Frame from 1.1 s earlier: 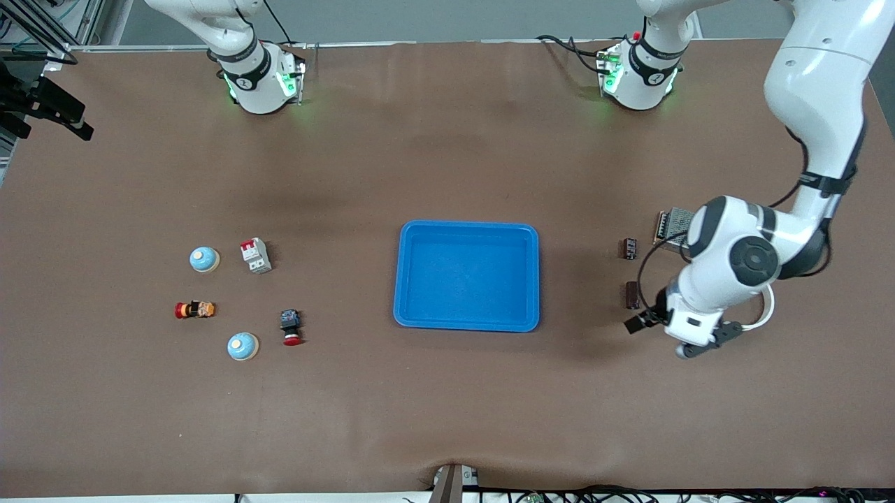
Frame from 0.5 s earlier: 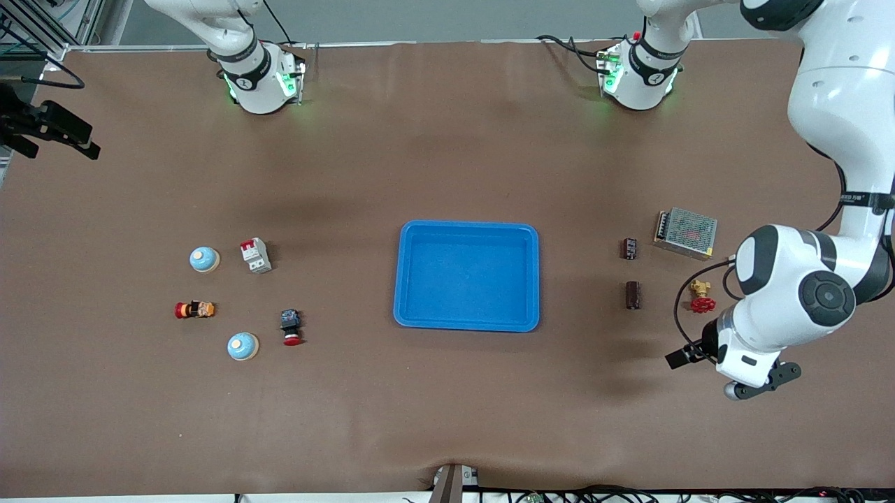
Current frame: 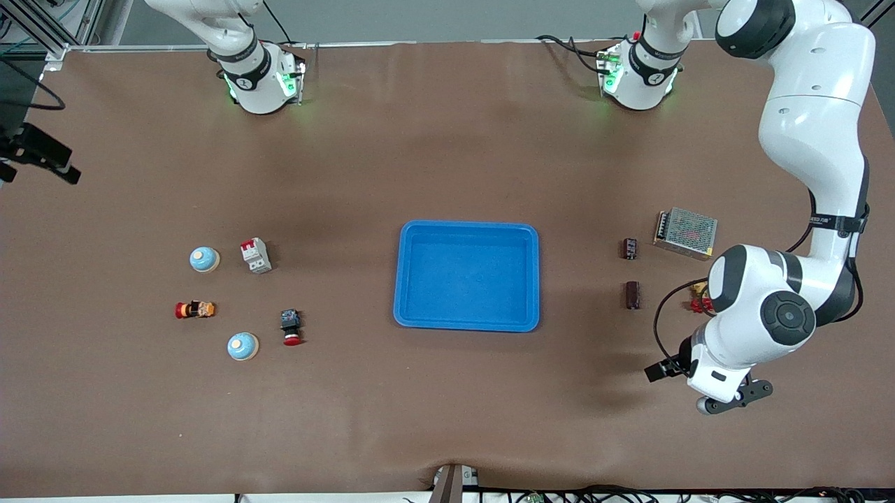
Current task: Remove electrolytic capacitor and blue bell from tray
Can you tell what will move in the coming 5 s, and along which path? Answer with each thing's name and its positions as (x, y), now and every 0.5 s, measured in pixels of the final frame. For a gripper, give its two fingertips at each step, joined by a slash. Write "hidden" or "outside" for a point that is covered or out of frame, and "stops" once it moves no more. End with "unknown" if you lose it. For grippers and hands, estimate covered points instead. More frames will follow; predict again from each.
robot's left gripper: (654, 376)/(691, 363) (647, 377)/(684, 363) (644, 371)/(684, 360) (693, 330)/(740, 323) (779, 261)/(836, 255) (790, 220)/(849, 215) (784, 186)/(843, 183) (765, 172)/(822, 171) (761, 175)/(820, 176) (767, 174)/(829, 178) (758, 173)/(820, 178)
robot's right gripper: (19, 176)/(78, 177) (6, 211)/(66, 213) (31, 240)/(87, 242) (26, 240)/(83, 242) (26, 240)/(83, 242) (28, 239)/(85, 241) (24, 225)/(82, 227) (8, 191)/(68, 193) (14, 191)/(73, 193) (28, 194)/(87, 195) (26, 195)/(84, 196)

